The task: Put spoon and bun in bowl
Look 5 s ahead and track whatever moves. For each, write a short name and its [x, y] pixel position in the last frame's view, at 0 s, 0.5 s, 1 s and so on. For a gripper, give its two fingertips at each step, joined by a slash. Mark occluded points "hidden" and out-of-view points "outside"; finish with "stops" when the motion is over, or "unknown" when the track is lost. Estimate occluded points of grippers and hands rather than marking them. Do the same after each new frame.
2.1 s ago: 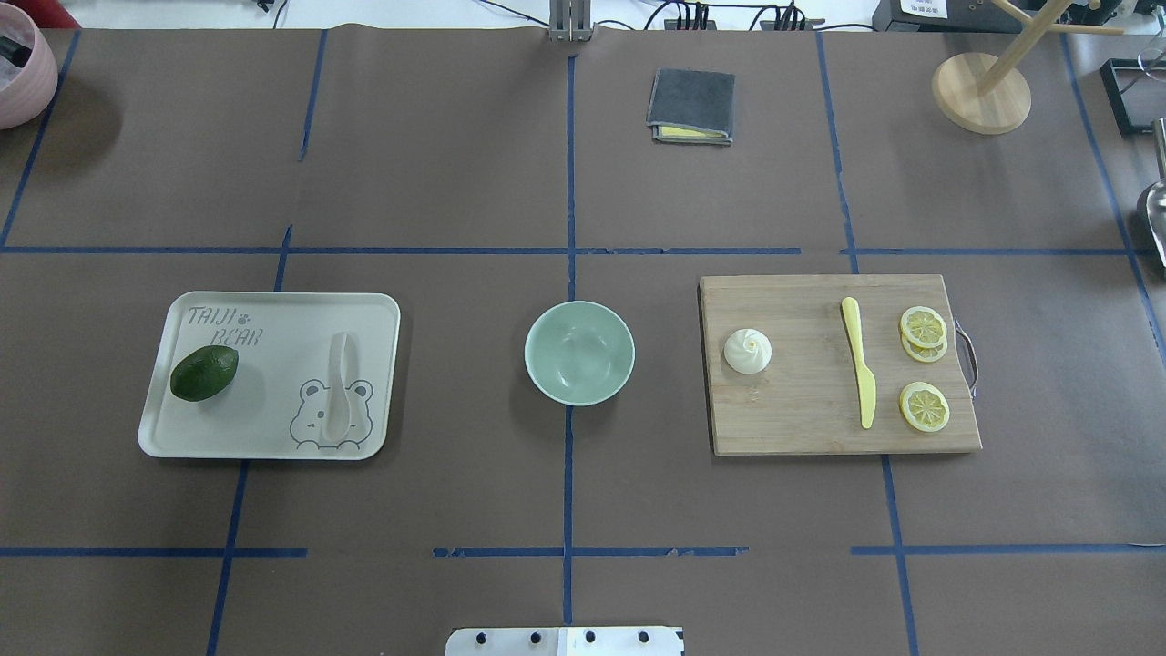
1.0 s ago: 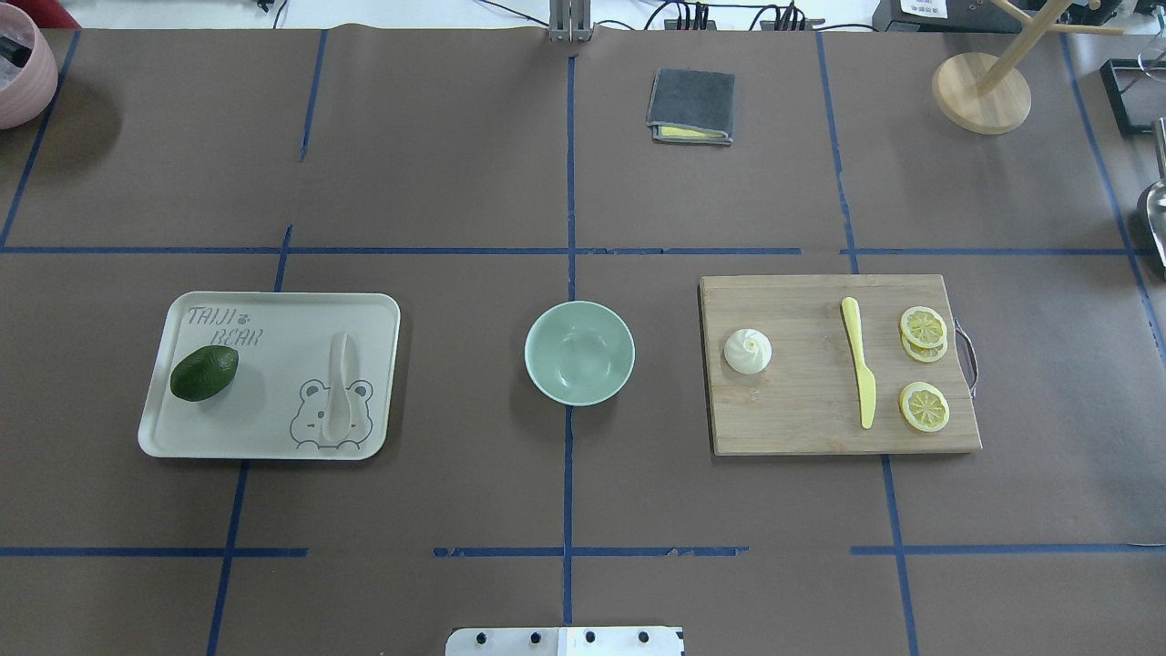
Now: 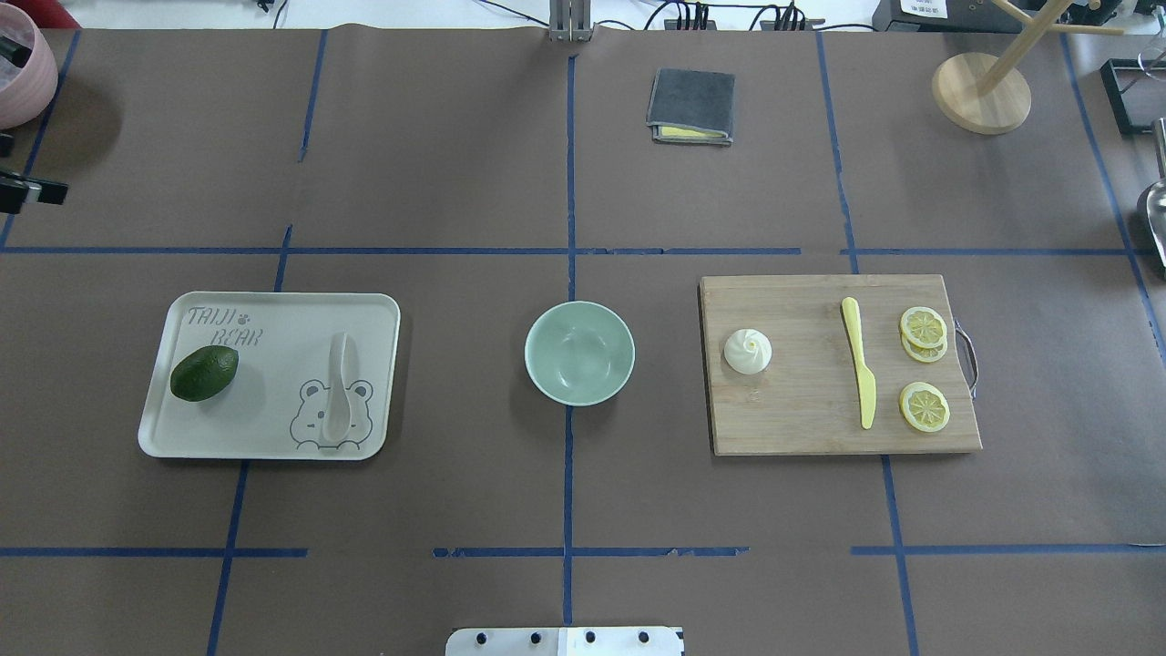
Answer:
white ceramic soup spoon: [337, 390] [337, 390] [337, 390] [337, 390] [337, 390] [337, 390] [337, 385] [415, 350] [488, 347] [559, 350] [561, 344]
robot's left gripper: [21, 153]/[69, 195] [169, 252]/[227, 268] [250, 325]/[304, 323] [306, 348]/[354, 344] [320, 362]/[365, 359] [333, 368]/[363, 367] [341, 359]/[352, 359] [400, 330]/[411, 326] [490, 309]/[500, 302] [541, 329]/[551, 322] [526, 339]/[570, 317]

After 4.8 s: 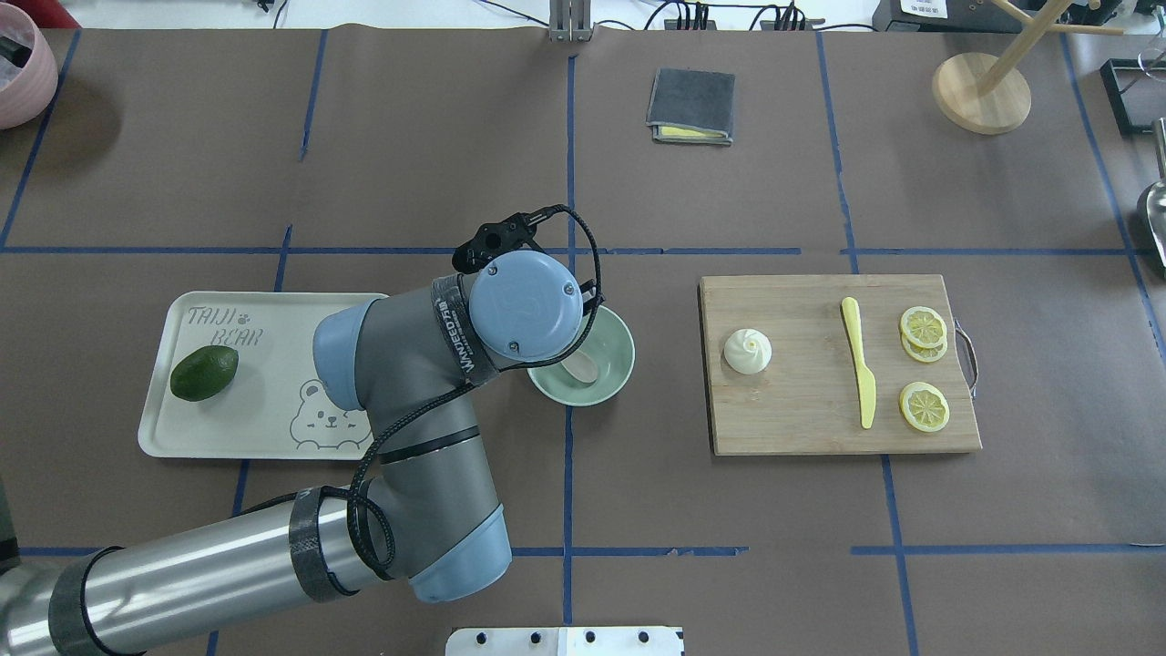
white steamed bun: [747, 350] [747, 350] [747, 350] [747, 350] [747, 350] [747, 350] [747, 350] [747, 350] [747, 350] [726, 347] [661, 327]
robot's left gripper: [540, 334]/[562, 321] [475, 335]/[547, 318] [319, 232]/[392, 256] [7, 129]/[75, 172] outside outside outside outside stops
robot's right gripper: outside outside outside outside [1023, 187]/[1088, 174] [861, 236]/[932, 221] [757, 308]/[827, 290] [728, 341]/[791, 322] [724, 357]/[762, 346] [726, 350]/[735, 347] [650, 322]/[657, 320]

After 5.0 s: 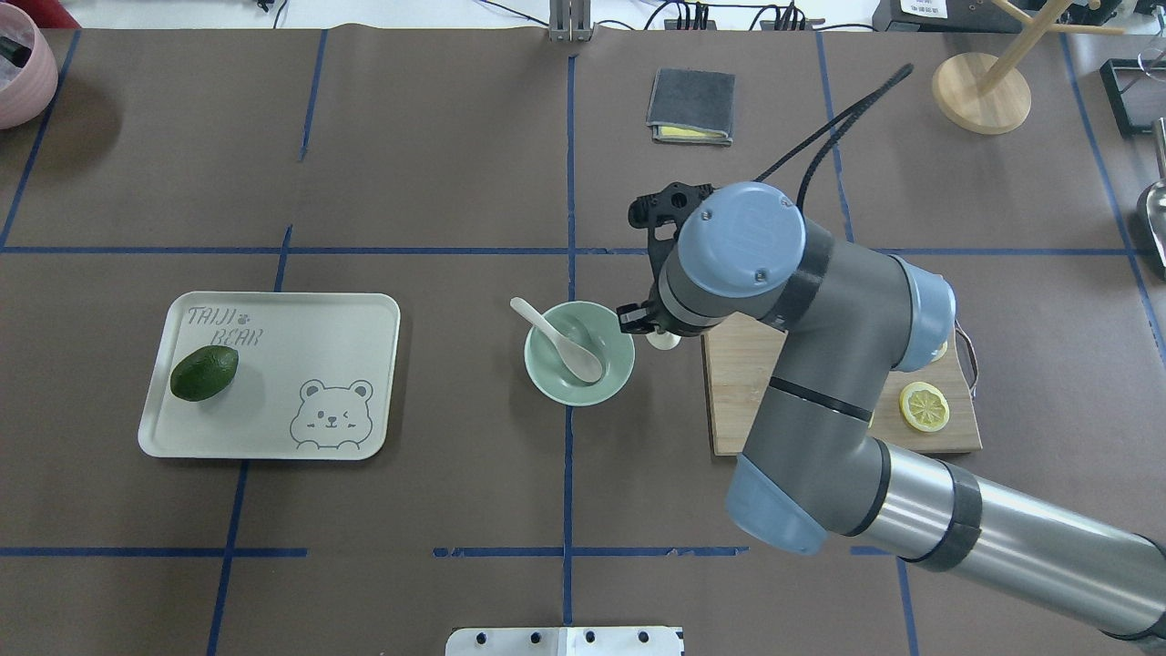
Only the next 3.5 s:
white steamed bun: [663, 326] [637, 335] [610, 345] [590, 352] stops
robot's right gripper: [658, 325]/[665, 323] [598, 329]/[605, 328] [561, 340]/[613, 333] [596, 276]/[668, 262] [786, 159]/[854, 136] [1019, 124]/[1082, 92] outside outside

